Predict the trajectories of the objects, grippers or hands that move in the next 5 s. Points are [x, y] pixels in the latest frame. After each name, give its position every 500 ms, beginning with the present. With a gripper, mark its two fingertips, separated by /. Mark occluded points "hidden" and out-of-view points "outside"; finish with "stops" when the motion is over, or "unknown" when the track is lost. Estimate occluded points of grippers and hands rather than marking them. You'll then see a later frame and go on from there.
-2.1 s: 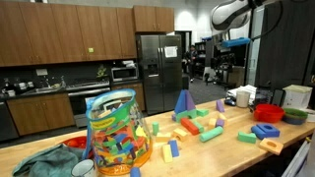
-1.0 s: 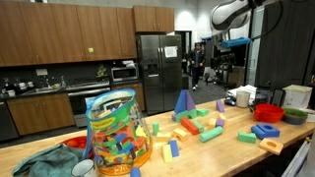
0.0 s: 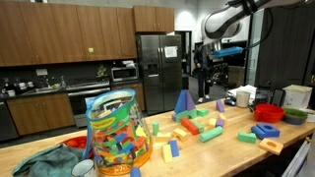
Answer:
gripper: [225, 83]/[212, 87] [222, 98]/[210, 103] [220, 106]/[213, 110] [216, 111]/[215, 111] [214, 119]/[214, 119] [215, 125]/[215, 126] [215, 132]/[215, 132] [211, 132]/[211, 132] [204, 127]/[204, 127] [198, 126]/[198, 126] [201, 124]/[201, 124]

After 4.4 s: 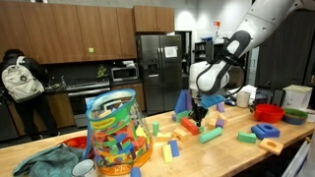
gripper: [199, 126]/[199, 126] [200, 124]/[200, 124] [204, 125]/[204, 125] [206, 129]/[206, 129] [206, 131]/[206, 131] [203, 130]/[203, 130] [199, 130]/[199, 130] [202, 130]/[202, 130] [210, 126]/[210, 126] [213, 126]/[213, 126] [213, 130]/[213, 130]

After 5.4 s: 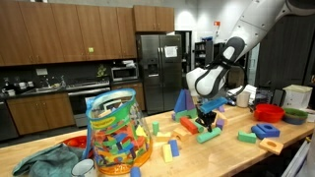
gripper: [210, 131]/[210, 131] [208, 132]/[208, 133] [206, 131]/[206, 131] [204, 131]/[204, 131] [199, 132]/[199, 132] [199, 128]/[199, 129] [204, 130]/[204, 130] [208, 129]/[207, 130] [206, 129]/[206, 129] [204, 129]/[203, 129] [199, 127]/[199, 127]

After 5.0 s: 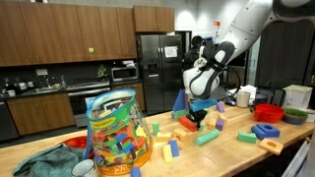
gripper: [199, 127]/[199, 127] [202, 127]/[202, 127] [213, 126]/[213, 126] [216, 126]/[216, 126] [213, 128]/[213, 128] [209, 127]/[209, 127] [210, 121]/[206, 123] [208, 119]/[201, 122] [206, 116]/[194, 120] [205, 117]/[193, 122] [204, 119]/[192, 123]

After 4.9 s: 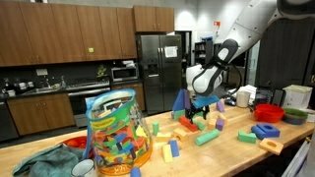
gripper: [204, 119]/[192, 123] [203, 121]/[194, 124] [199, 123]/[198, 124] [198, 123]/[198, 123] [194, 115]/[193, 115] [195, 115]/[195, 115] [198, 118]/[197, 118] [200, 113]/[193, 116] [200, 116]/[196, 117] [199, 118]/[199, 118] [204, 117]/[197, 120]

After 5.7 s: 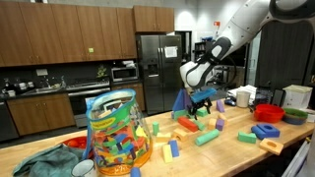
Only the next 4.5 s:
gripper: [209, 113]/[197, 119] [209, 114]/[197, 119] [205, 114]/[193, 119] [204, 114]/[192, 118] [206, 116]/[194, 120] [205, 118]/[193, 122] [206, 119]/[194, 124] [207, 120]/[195, 125] [208, 123]/[197, 128] [207, 125]/[199, 130]

